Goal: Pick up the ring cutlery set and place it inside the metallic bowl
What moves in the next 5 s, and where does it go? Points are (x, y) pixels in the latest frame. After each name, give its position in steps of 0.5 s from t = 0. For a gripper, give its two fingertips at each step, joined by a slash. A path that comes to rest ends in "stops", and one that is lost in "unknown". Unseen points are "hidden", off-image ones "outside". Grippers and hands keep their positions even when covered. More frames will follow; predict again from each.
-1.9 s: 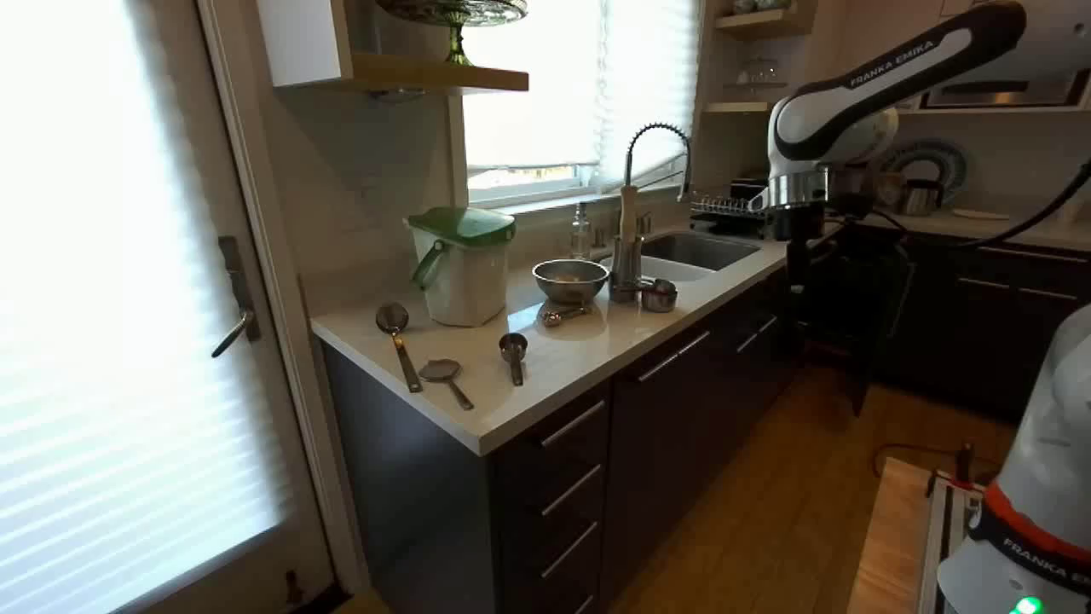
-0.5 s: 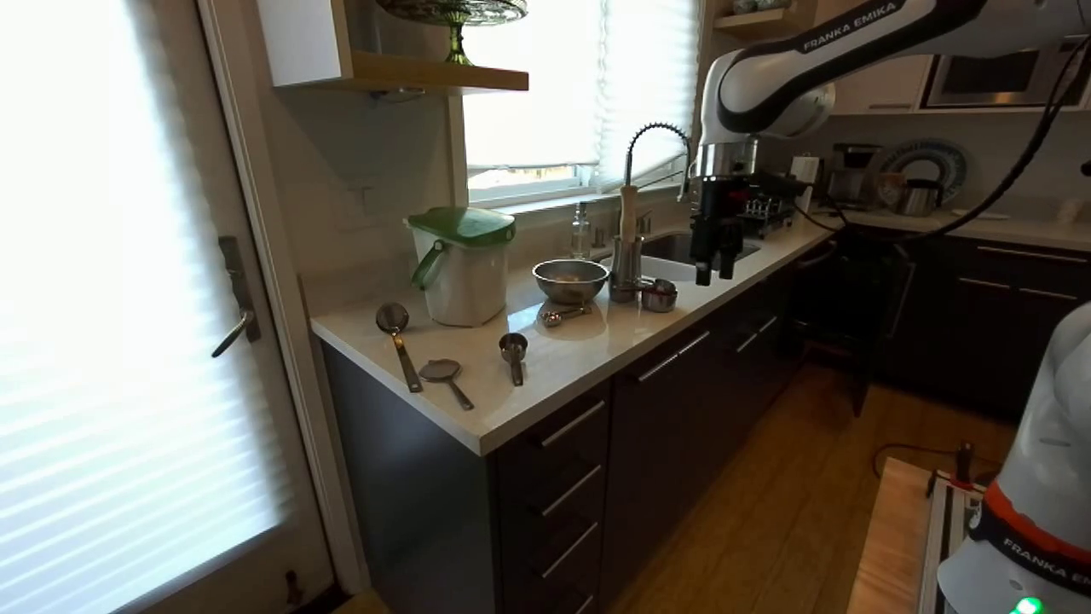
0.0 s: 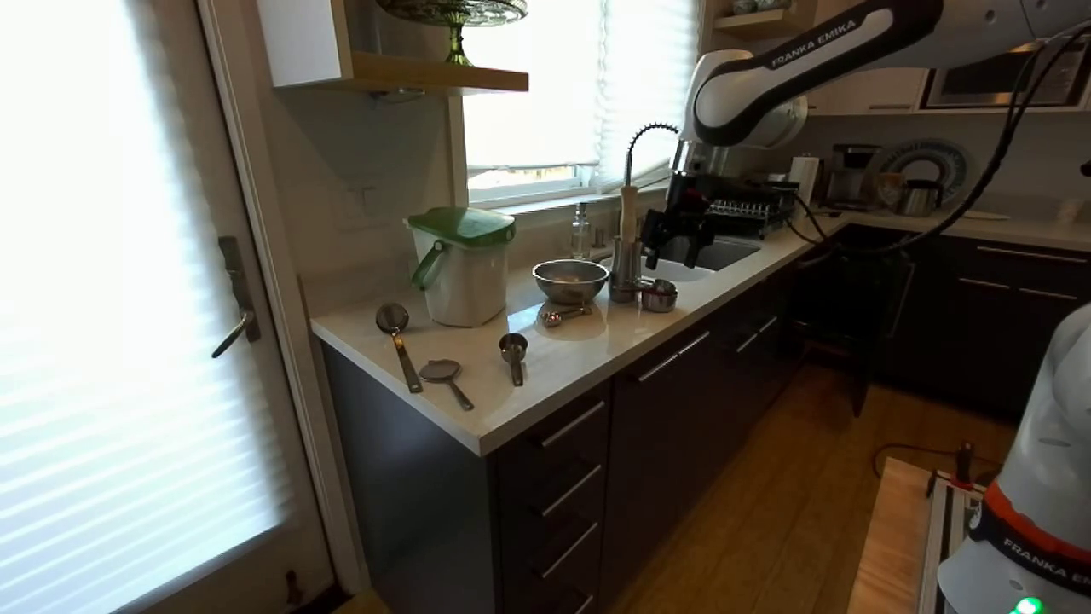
gripper: (688, 266)/(653, 268) (670, 268)/(629, 273) (668, 268)/(627, 273) (661, 270)/(619, 275) (640, 279)/(599, 281) (629, 288)/(590, 289) (617, 295)/(579, 295) (605, 297)/(583, 298) (601, 299)/(583, 299) (597, 302)/(583, 302) (591, 303)/(587, 303)

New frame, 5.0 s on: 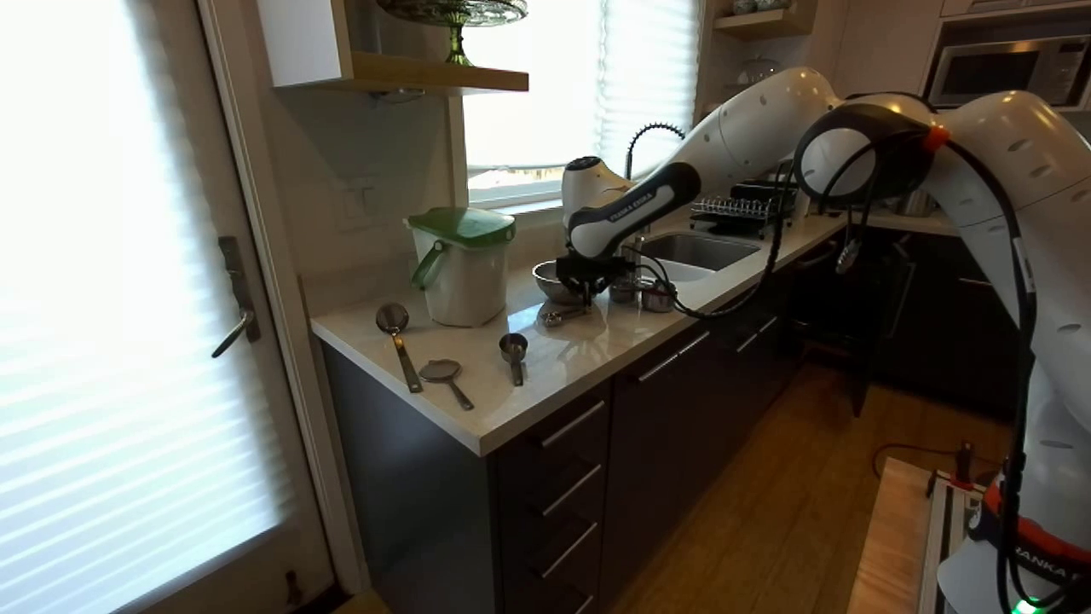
metal measuring spoons on a ring: (564, 316) (564, 314) (562, 313) (559, 308) (565, 295) (561, 280) (558, 255) (561, 239) (566, 244) (571, 248) (575, 254)
gripper: (591, 303)/(587, 303) (589, 298)/(588, 298) (590, 296)/(588, 296) (587, 282)/(585, 283) (580, 267)/(579, 267) (570, 250)/(568, 250) (566, 226)/(564, 226) (573, 208)/(572, 207) (578, 206)/(577, 205) (579, 217)/(578, 217) (582, 226)/(581, 225)

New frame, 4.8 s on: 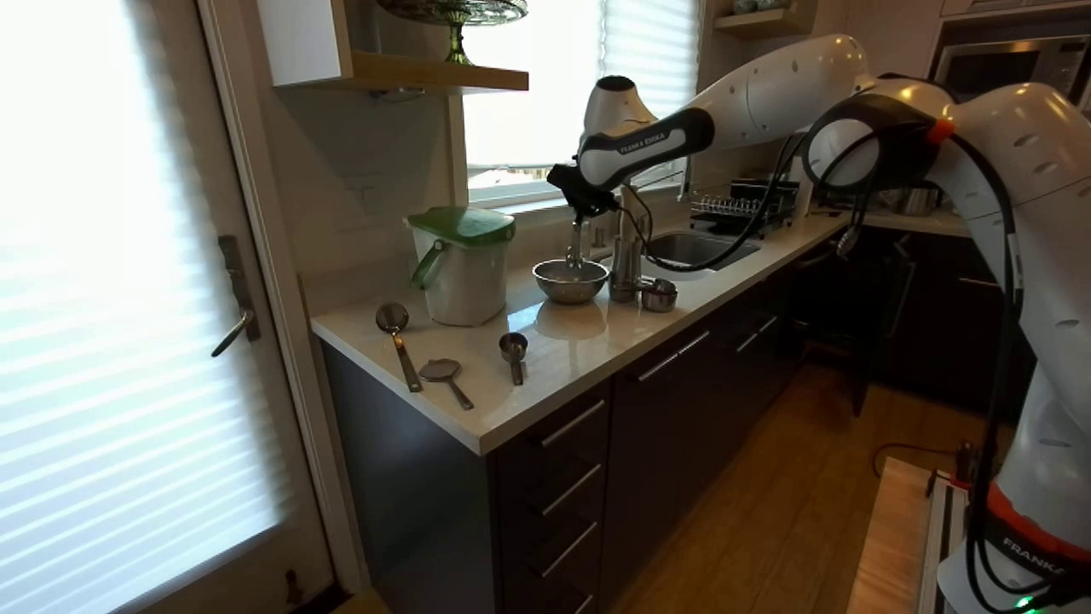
metal measuring spoons on a ring: (575, 251) (576, 259) (578, 268) (578, 271) (578, 272) (577, 275) stops
gripper: (582, 222)/(581, 221) (582, 233)/(581, 233) (583, 241)/(582, 240) (583, 248)/(581, 247) (582, 251)/(581, 251) (582, 258)/(581, 258) (582, 266)/(581, 266) (584, 269)/(583, 269) (586, 273)/(585, 272) (593, 274)/(577, 272) (600, 269)/(565, 267)

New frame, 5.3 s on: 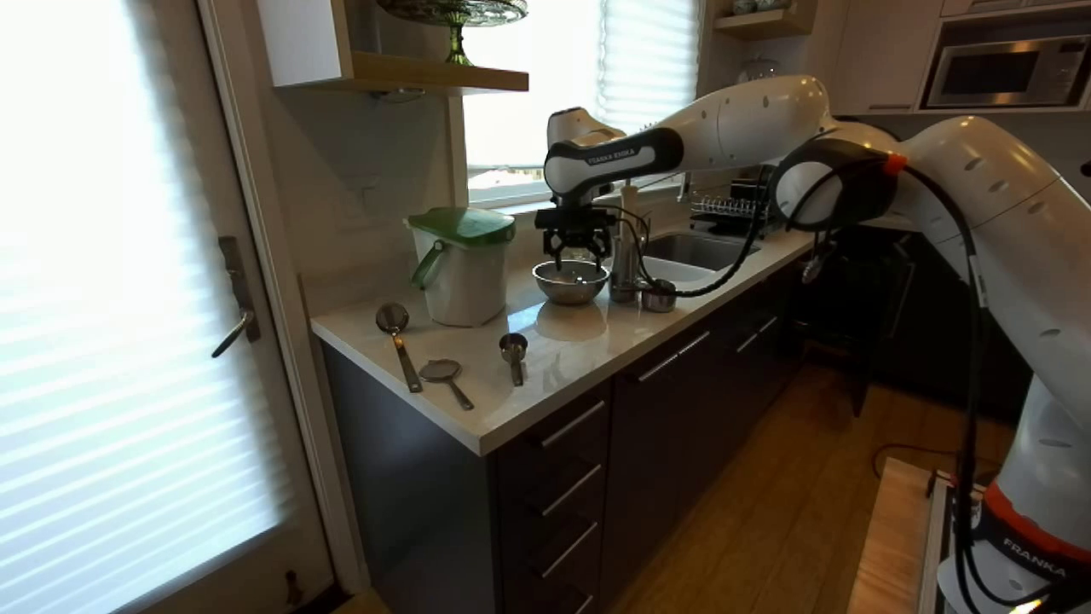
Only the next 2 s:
gripper: (600, 269)/(564, 269) (590, 272)/(551, 274) (587, 263)/(548, 268) (600, 247)/(563, 255) (628, 239)/(596, 249)

